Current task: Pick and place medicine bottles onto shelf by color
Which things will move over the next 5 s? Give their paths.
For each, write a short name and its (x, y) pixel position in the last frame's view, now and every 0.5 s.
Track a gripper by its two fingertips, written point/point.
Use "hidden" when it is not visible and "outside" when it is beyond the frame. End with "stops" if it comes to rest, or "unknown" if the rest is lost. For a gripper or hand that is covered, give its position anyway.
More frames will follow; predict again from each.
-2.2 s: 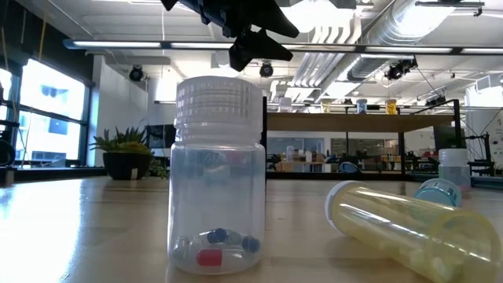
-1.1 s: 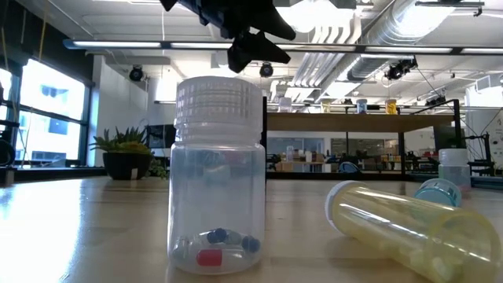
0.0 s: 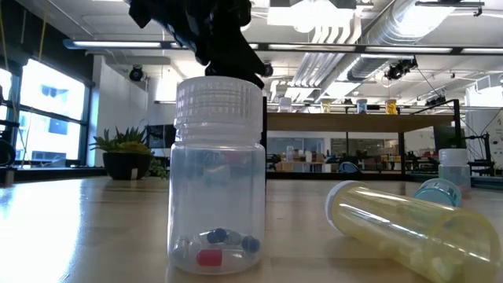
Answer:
orange pill bottle: hidden hidden (405, 55) (402, 54) (401, 54) (404, 70) (407, 86) (408, 88) (404, 88) (405, 98) (405, 103)
robot's left gripper: (265, 89)/(267, 78) (263, 96)/(264, 88) (256, 98)/(258, 92) (244, 96)/(247, 93) (242, 97)/(244, 96) (242, 96)/(244, 96) (241, 97)/(242, 98) (238, 98)/(240, 99) stops
robot's right gripper: outside (435, 51)/(440, 57) (403, 49)/(410, 54) (398, 47)/(405, 49) (398, 52)/(405, 53) (399, 73)/(407, 74) (403, 87)/(411, 87) (405, 83)/(413, 83) (400, 85)/(408, 86) (401, 97)/(409, 97) (401, 101)/(408, 101)

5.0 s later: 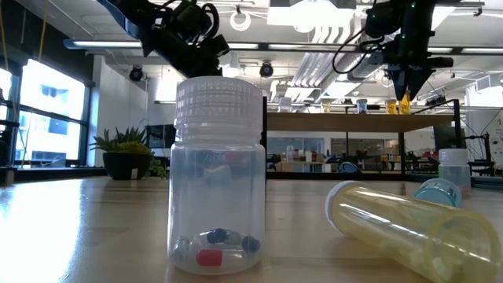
robot's left gripper: (236, 101)/(238, 101) (236, 102)/(237, 102) (236, 102)/(237, 103) (236, 103)/(236, 103) (236, 103)/(236, 103) (235, 103)/(237, 103) (225, 113)/(228, 113) (212, 126)/(216, 124) (203, 144)/(207, 141) (211, 156)/(219, 153) (209, 175)/(218, 174)
robot's right gripper: (401, 101)/(408, 101) (402, 101)/(410, 101) (399, 103)/(409, 103) (400, 106)/(410, 105) (396, 106)/(408, 105) (390, 95)/(402, 95) (386, 82)/(397, 82) (376, 66)/(386, 68) (371, 76)/(380, 78) (364, 83)/(373, 86) (360, 81)/(369, 84)

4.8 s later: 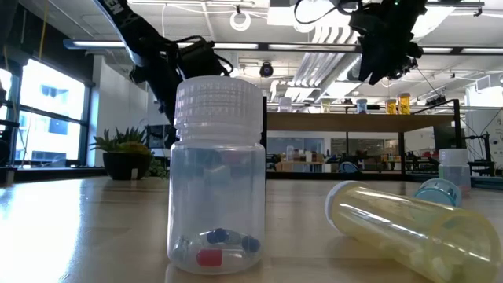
blue pill bottle: hidden hidden hidden (267, 127) (285, 82) (297, 46) (298, 41) (298, 41) (299, 43) (300, 45) (305, 46)
robot's left gripper: (211, 168)/(220, 166) (208, 184)/(214, 185) (213, 184)/(215, 184) (242, 159)/(242, 155) (287, 100)/(287, 96) (298, 63)/(297, 59) (299, 54)/(300, 50) (298, 55)/(300, 51) (299, 54)/(301, 50) (299, 54)/(301, 51) (298, 60)/(302, 55)
robot's right gripper: (362, 82)/(371, 85) (360, 81)/(369, 84) (353, 77)/(362, 82) (332, 57)/(337, 66) (321, 42)/(324, 52) (311, 9)/(307, 22) (301, 19)/(298, 30) (302, 21)/(299, 33) (302, 26)/(301, 35) (304, 31)/(303, 38) (307, 39)/(307, 45)

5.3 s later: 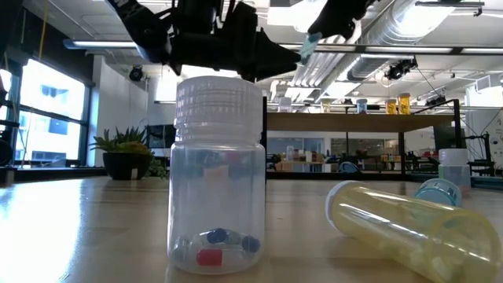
blue pill bottle: (309, 47) (335, 52) (364, 59) (386, 70) (378, 89) (373, 99) (371, 103) stops
robot's left gripper: (297, 66)/(301, 60) (291, 80)/(295, 73) (290, 81)/(295, 75) (290, 83)/(295, 76) (290, 86)/(294, 80) (290, 86)/(294, 80) (290, 87)/(294, 80) (289, 89)/(293, 83) (289, 89)/(293, 82) (287, 92)/(291, 87) (273, 87)/(276, 82)
robot's right gripper: (311, 34)/(311, 40) (334, 41)/(335, 44) (361, 54)/(363, 56) (387, 61)/(391, 63) (377, 83)/(382, 84) (368, 93)/(373, 94) (365, 97)/(371, 98) (364, 98)/(370, 99) (364, 98)/(373, 99) (361, 85)/(369, 87) (365, 70)/(372, 72)

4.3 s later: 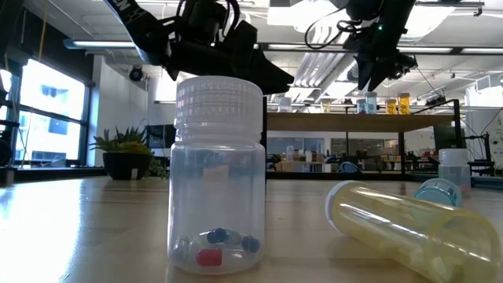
clear bottle with capsules: (217, 175) (217, 175) (217, 175) (217, 175) (217, 175) (217, 175) (217, 175) (217, 175) (218, 175) (221, 176) (241, 159)
robot's left gripper: (289, 89)/(293, 83) (280, 88)/(284, 82) (261, 88)/(263, 82) (253, 92)/(249, 84) (233, 80)/(215, 61) (204, 6)/outside (235, 16)/outside (259, 79)/(216, 53) (278, 137)/(234, 120) (295, 161)/(259, 151) (298, 158)/(283, 152)
robot's right gripper: (361, 90)/(369, 92) (359, 74)/(367, 77) (369, 58)/(376, 61) (367, 42)/(374, 48) (363, 27)/(369, 35) (364, 26)/(370, 35) (360, 22)/(365, 32) stops

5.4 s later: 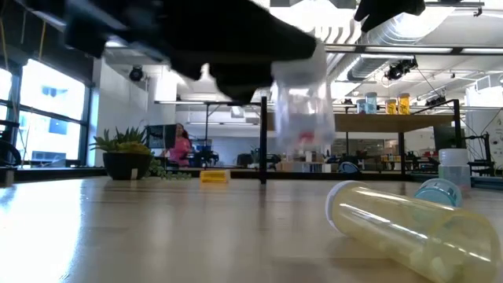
clear bottle with capsules: (303, 98) (290, 76) (274, 70) (283, 64) (285, 77) (287, 90) (288, 103) stops
robot's left gripper: (329, 93)/(327, 82) (300, 67)/(300, 63) (278, 61)/(281, 58) (283, 52)/(286, 49) (289, 86)/(292, 84) (289, 97)/(293, 95) (287, 99)/(291, 96) (284, 104)/(289, 101) (285, 102)/(291, 99) (284, 89)/(290, 85) (267, 57)/(272, 54)
robot's right gripper: (359, 21)/(365, 31) (354, 23)/(360, 30) (354, 24)/(360, 30) (350, 37)/(356, 40) (355, 38)/(360, 40) (357, 43)/(362, 44) stops

